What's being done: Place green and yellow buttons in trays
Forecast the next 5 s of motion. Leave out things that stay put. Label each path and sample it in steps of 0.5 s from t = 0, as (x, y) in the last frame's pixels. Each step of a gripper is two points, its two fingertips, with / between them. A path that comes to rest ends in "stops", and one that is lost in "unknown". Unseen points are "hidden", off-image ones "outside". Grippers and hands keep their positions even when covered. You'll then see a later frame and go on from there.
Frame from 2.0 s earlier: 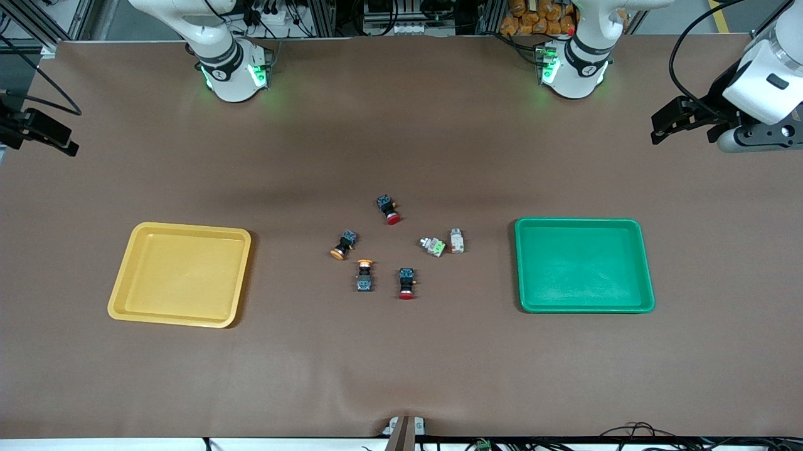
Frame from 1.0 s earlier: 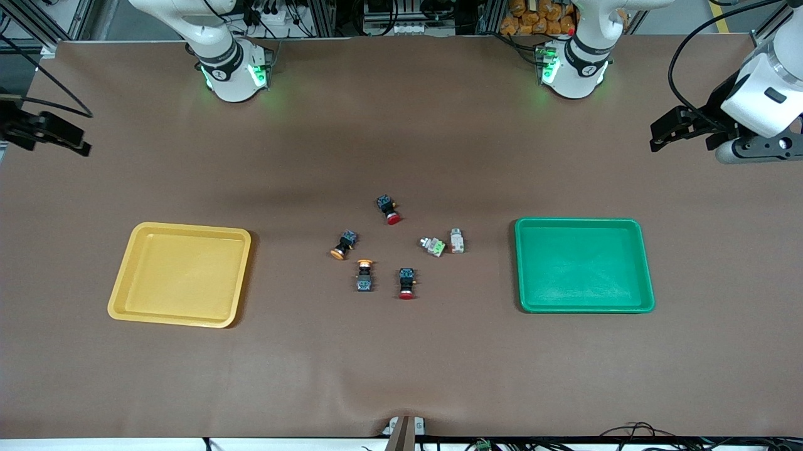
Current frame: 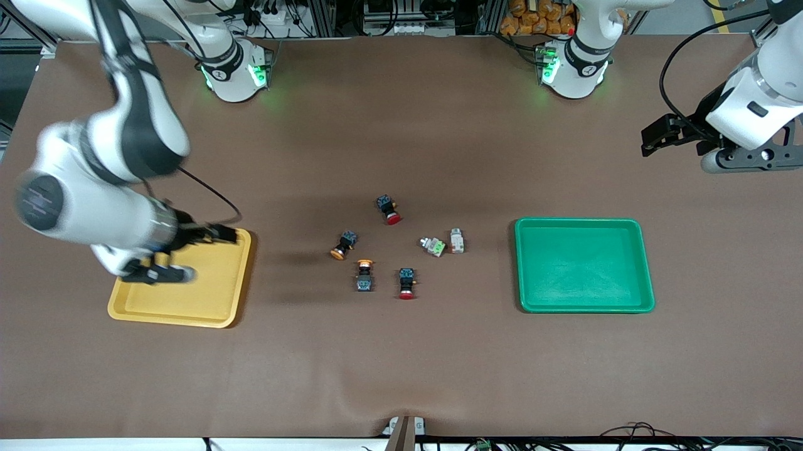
yellow-capped black button: (344, 244) (344, 244) (344, 244) (344, 244) (343, 244) (274, 260) (212, 272) (207, 274) hidden (202, 271) (202, 271)
white-bodied green button: (457, 241) (457, 241) (457, 241) (457, 241) (457, 241) hidden hidden hidden (586, 272) (605, 271) hidden
robot's left gripper: (645, 154)/(695, 152) (619, 170)/(666, 168) (557, 210)/(598, 208) (508, 233)/(543, 235) (460, 233)/(494, 239) (445, 238)/(470, 239) (448, 242)/(463, 242) (474, 255)/(486, 255) (581, 273)/(593, 273) (597, 272)/(620, 271) (530, 267)/(564, 261)
robot's right gripper: (196, 239)/(234, 238) (291, 244)/(324, 251) (325, 236)/(355, 247) (331, 232)/(358, 241) (340, 238)/(353, 242) (298, 252)/(311, 256) (204, 263)/(217, 264) (187, 257)/(214, 255) (268, 285)/(300, 275) (331, 282)/(363, 277) (354, 277)/(384, 272)

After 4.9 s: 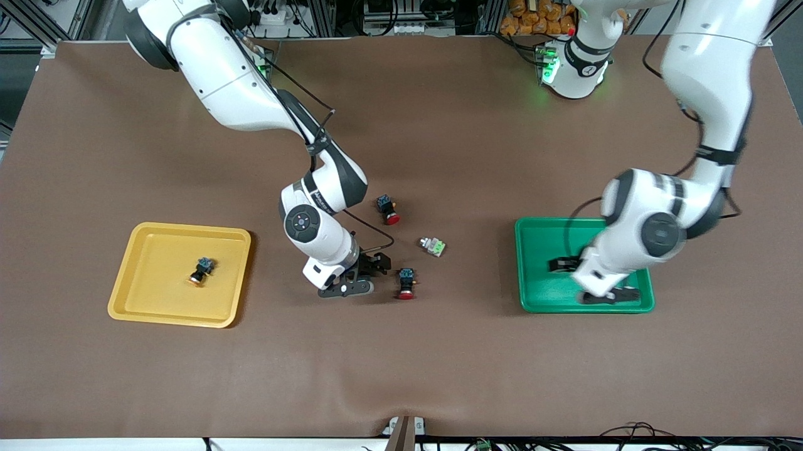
yellow-capped black button: (364, 276) (345, 287) (307, 300) (217, 302) (172, 287) (170, 275) (176, 269) stops
white-bodied green button: (433, 246) (433, 246) (433, 246) hidden hidden hidden (560, 272) stops
robot's left gripper: (555, 271)/(590, 268) (469, 254)/(499, 238) (434, 256)/(456, 232) (421, 255)/(441, 231) (434, 256)/(444, 247) (493, 268)/(506, 259) (545, 275)/(559, 267) (553, 279)/(580, 269) (584, 279)/(625, 271) (627, 242)/(674, 236) (645, 181)/(698, 176)
robot's right gripper: (353, 276)/(384, 271) (359, 281)/(373, 279) (304, 306)/(318, 305) (209, 306)/(224, 303) (155, 283)/(167, 279) (136, 282)/(162, 271) (121, 262)/(162, 252) (129, 232)/(170, 227) (93, 199)/(139, 197) (49, 168)/(99, 168) (35, 143)/(85, 145)

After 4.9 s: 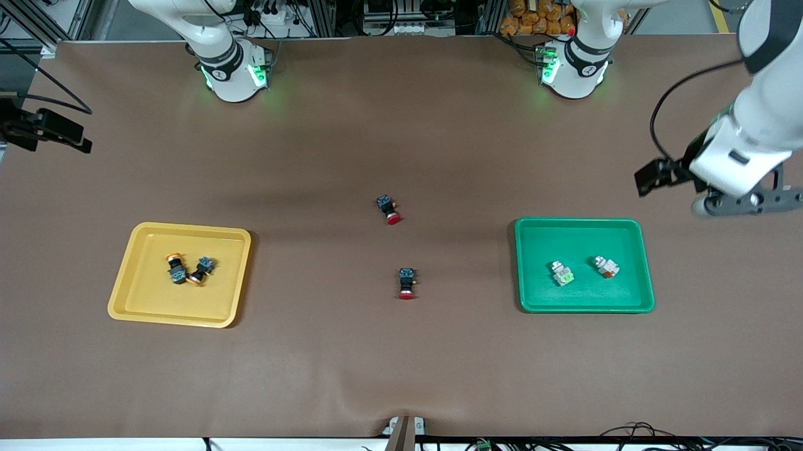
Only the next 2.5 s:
robot's left gripper: (642, 195)/(694, 190) (659, 152)/(713, 147) (666, 139)/(720, 133) stops

